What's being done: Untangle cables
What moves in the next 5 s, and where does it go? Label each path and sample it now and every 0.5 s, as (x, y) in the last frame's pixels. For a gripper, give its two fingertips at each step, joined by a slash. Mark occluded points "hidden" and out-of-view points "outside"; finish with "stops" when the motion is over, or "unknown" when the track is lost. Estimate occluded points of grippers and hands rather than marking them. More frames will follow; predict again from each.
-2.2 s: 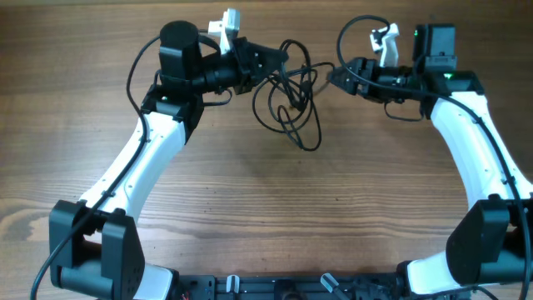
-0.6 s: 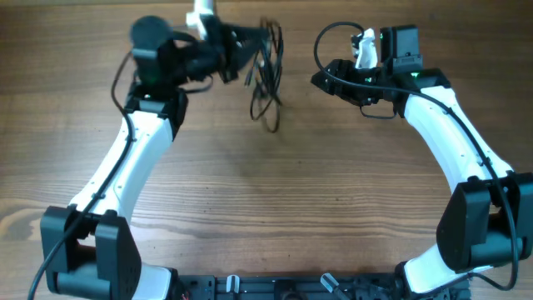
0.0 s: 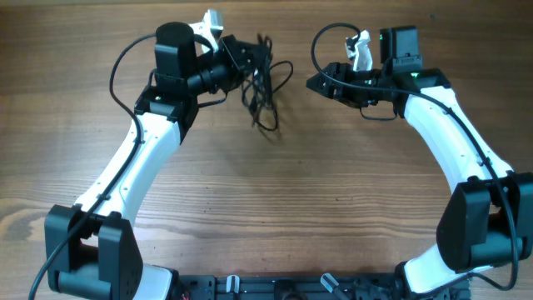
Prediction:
tangled black cables: (265, 84) (279, 81) (277, 93) (275, 106) (276, 111) (277, 113) (277, 115) (280, 115) (278, 107) (270, 98) (262, 92)
robot's left gripper: (268, 49)/(268, 49) (271, 52)/(271, 52) (265, 90)/(265, 90) (255, 103)/(256, 103) (263, 115)/(263, 115) (259, 119)/(272, 114) (250, 120)/(277, 110) (249, 114)/(278, 108) (264, 107)/(265, 107) (256, 65)/(258, 64) (260, 53)/(261, 52)
robot's right gripper: (308, 84)/(324, 91) (308, 84)/(324, 91) (308, 86)/(325, 93) (308, 87)/(325, 94) (308, 87)/(325, 94) (308, 88)/(325, 96) (316, 87)/(332, 94) (344, 85)/(362, 96) (344, 85)/(362, 96) (305, 85)/(319, 91) (281, 92)/(295, 98)

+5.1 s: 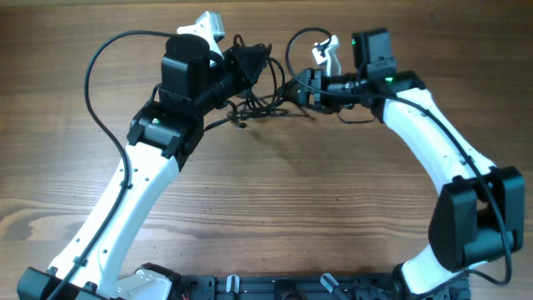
tangled black cables: (261, 91) (277, 81) (288, 74) (257, 88) (242, 111) (257, 130) (271, 148) (275, 153) stops
robot's left gripper: (260, 52)/(261, 51) (275, 41)/(276, 40) (279, 20)/(279, 19) (207, 19)/(207, 18) (210, 67)/(211, 65) (226, 99)/(248, 91) (234, 103)/(266, 97) (247, 106)/(280, 103) (257, 111)/(289, 108) (259, 113)/(290, 110) (252, 111)/(285, 107)
robot's right gripper: (278, 94)/(293, 101) (275, 83)/(288, 90) (289, 90)/(296, 94) (338, 96)/(340, 97) (352, 104)/(352, 104) (352, 100)/(352, 100) (358, 99)/(358, 99) (355, 102)/(356, 102) (355, 102)/(356, 102) (356, 103)/(356, 103) (372, 103)/(373, 104)

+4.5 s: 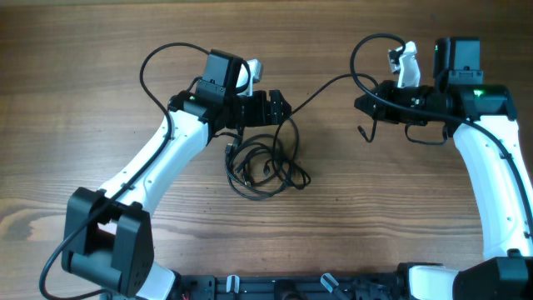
tangled black cables: (275, 153) (277, 155) (278, 157) (280, 158) (281, 158) (281, 158) (281, 158) (281, 158) (281, 158) (281, 150) (282, 128)
robot's left gripper: (258, 113)/(290, 110) (251, 111)/(285, 107) (253, 117)/(283, 117) (241, 132)/(263, 120) (252, 150)/(271, 137) (254, 153)/(272, 139) (267, 112)/(267, 112) (253, 128)/(272, 119) (238, 136)/(270, 115) (252, 162)/(279, 138) (270, 141)/(277, 135)
robot's right gripper: (356, 103)/(357, 103) (374, 103)/(375, 104) (382, 100)/(385, 101) (382, 103)/(385, 104) (382, 103)/(385, 104) (382, 103)/(385, 104) (379, 103)/(382, 104) (377, 103)/(380, 104) stops

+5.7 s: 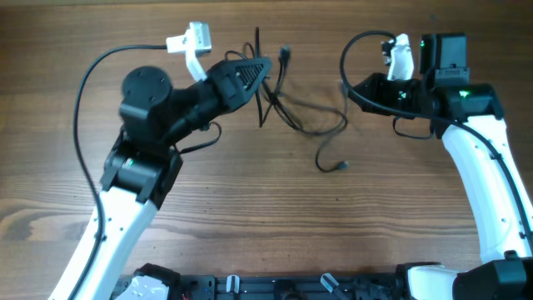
tangled black cables: (283, 98) (278, 105) (274, 112) (270, 118) (270, 118) (270, 118) (270, 118) (270, 119) (269, 121) (268, 127) (266, 134)
robot's left gripper: (266, 62)/(266, 62) (255, 39)/(255, 39) (251, 34)/(251, 33) (253, 41)/(253, 41) (252, 42)/(252, 42) (252, 44)/(252, 44) (252, 45)/(252, 45) (252, 47)/(252, 47) (253, 65)/(253, 65) (247, 96)/(247, 96) (255, 112)/(255, 112)
robot's right gripper: (347, 92)/(349, 92) (334, 86)/(337, 86) (316, 88)/(321, 88) stops

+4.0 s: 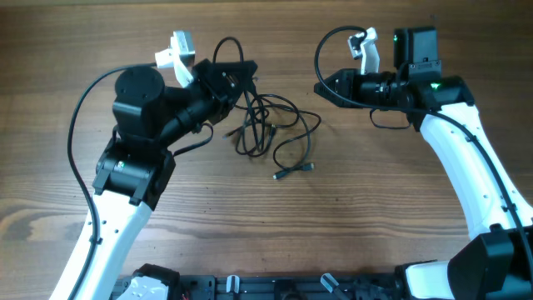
tangled black cables: (269, 121) (268, 127) (266, 134) (267, 134) (268, 131) (269, 126) (272, 125) (272, 125) (272, 125) (276, 122) (284, 126)
robot's left gripper: (253, 65)/(253, 65) (247, 96)/(247, 96) (255, 112)/(255, 112) (255, 112)/(255, 112) (267, 96)/(267, 96) (266, 75)/(266, 75) (265, 74)/(265, 73) (264, 73)/(264, 73) (264, 73)/(264, 73) (263, 76)/(264, 76) (259, 84)/(259, 84)
robot's right gripper: (315, 89)/(321, 89) (315, 89)/(321, 89) (316, 91)/(321, 92) (316, 91)/(321, 92) (310, 93)/(316, 94) (308, 91)/(314, 92) (289, 100)/(303, 98) (283, 121)/(294, 116) (282, 124)/(291, 119) (286, 118)/(286, 118) (292, 110)/(292, 110)

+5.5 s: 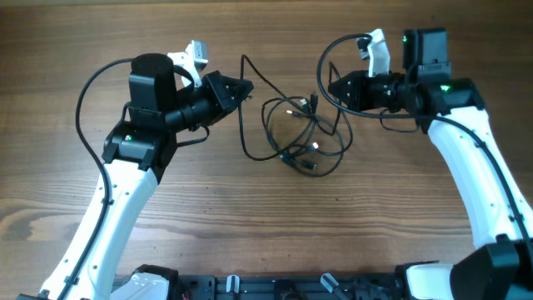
tangled black cables: (298, 128) (299, 132) (299, 133) (308, 132) (314, 131) (318, 134) (321, 138) stops
robot's left gripper: (249, 85)/(249, 85) (234, 96)/(234, 96) (225, 98)/(226, 97) (218, 99)/(219, 98) (205, 102)/(206, 101) (205, 106)/(207, 105) (197, 113)/(207, 104) (261, 90)/(282, 84) (312, 104)/(331, 109) (328, 92)/(344, 99) (325, 104)/(325, 104)
robot's right gripper: (331, 89)/(331, 89) (341, 91)/(341, 91) (343, 90)/(343, 90) (366, 84)/(366, 84) (382, 86)/(383, 86) (386, 86)/(387, 87) (398, 94)/(398, 94) (387, 95)/(388, 95) (385, 96)/(385, 96) stops

